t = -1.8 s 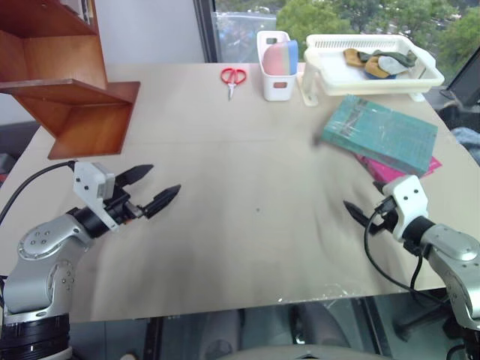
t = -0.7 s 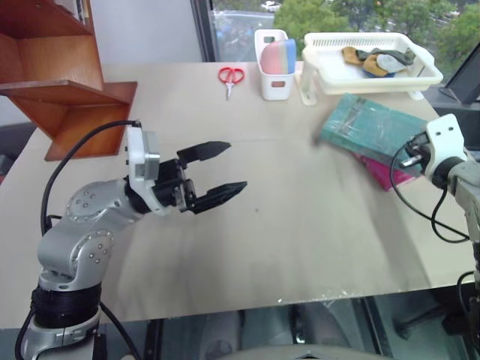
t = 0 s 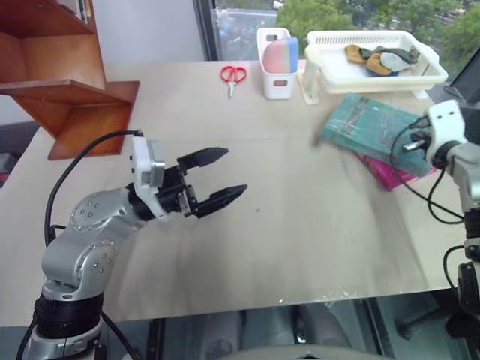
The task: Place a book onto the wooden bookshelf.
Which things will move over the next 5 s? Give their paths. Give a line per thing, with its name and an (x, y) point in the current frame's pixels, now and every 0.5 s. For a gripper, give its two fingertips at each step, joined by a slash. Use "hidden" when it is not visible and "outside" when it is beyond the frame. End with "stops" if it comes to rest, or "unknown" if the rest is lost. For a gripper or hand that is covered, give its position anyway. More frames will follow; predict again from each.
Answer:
teal book: (382, 133) (375, 130) (373, 130) (356, 135) (347, 137) (345, 136) (343, 135) stops
pink book: (392, 150) (386, 148) (383, 148) (363, 149) (350, 149) (347, 148) stops
left gripper: (229, 151)/(247, 185) (232, 149)/(248, 186) (226, 153)/(244, 187) (225, 153)/(243, 188) (223, 153)/(241, 188) (222, 154)/(239, 189) (222, 155)/(240, 191) (224, 155)/(241, 191) (225, 155)/(243, 191) (224, 159)/(242, 193) (222, 160)/(240, 194)
right gripper: (409, 135)/(413, 131) (452, 141)/(457, 137) (425, 149)/(427, 146) (403, 160)/(406, 157) (394, 171)/(396, 169) (384, 145)/(387, 142) (379, 126)/(381, 124) (379, 130)/(382, 128) (380, 134)/(383, 131) (348, 127)/(351, 124) (332, 138)/(335, 136)

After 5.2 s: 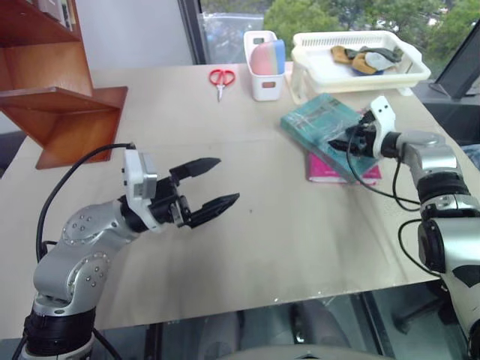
teal book: (339, 137) (341, 134) (334, 139) (332, 147) (338, 148) (343, 150) (343, 150) (343, 150) (342, 151) (327, 137) (252, 87)
pink book: (343, 148) (345, 145) (341, 146) (341, 147) (349, 147) (353, 149) (354, 149) (353, 149) (352, 150) (351, 149) (349, 147)
left gripper: (221, 160)/(240, 194) (221, 159)/(240, 193) (215, 164)/(235, 197) (218, 160)/(237, 194) (233, 159)/(250, 193) (273, 150)/(284, 173) (318, 146)/(316, 163) (329, 146)/(324, 161) (322, 147)/(320, 159) (306, 137)/(304, 148) (235, 93)/(230, 103)
right gripper: (328, 143)/(331, 141) (349, 122)/(352, 120) (340, 132)/(343, 130) (337, 139)/(340, 137) (354, 142)/(376, 121) (350, 191)/(374, 164) (346, 202)/(377, 176) (346, 210)/(381, 186) (353, 212)/(390, 188) (351, 206)/(388, 181) (328, 191)/(358, 163)

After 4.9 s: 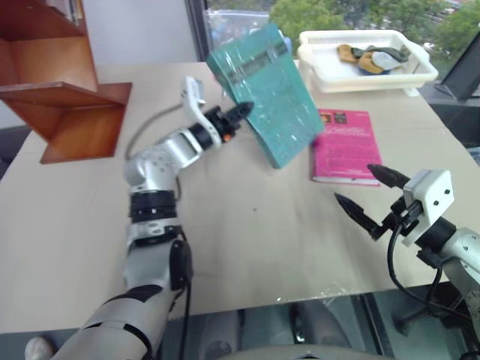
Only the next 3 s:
teal book: (265, 94) (197, 56) (78, 61) (66, 61) (62, 62) (60, 63) (58, 67)
pink book: (347, 147) (358, 148) (356, 145) (351, 144) stops
left gripper: (253, 104)/(247, 113) (162, 47)/(163, 63) (47, 51)/(48, 72) (38, 52)/(39, 73) (23, 50)/(24, 79) (0, 62)/(21, 87) (167, 112)/(186, 129)
right gripper: (335, 193)/(367, 166) (301, 183)/(324, 153) (286, 168)/(307, 135) (276, 150)/(298, 109) (270, 138)/(295, 93) (271, 138)/(296, 95) (292, 172)/(313, 138)

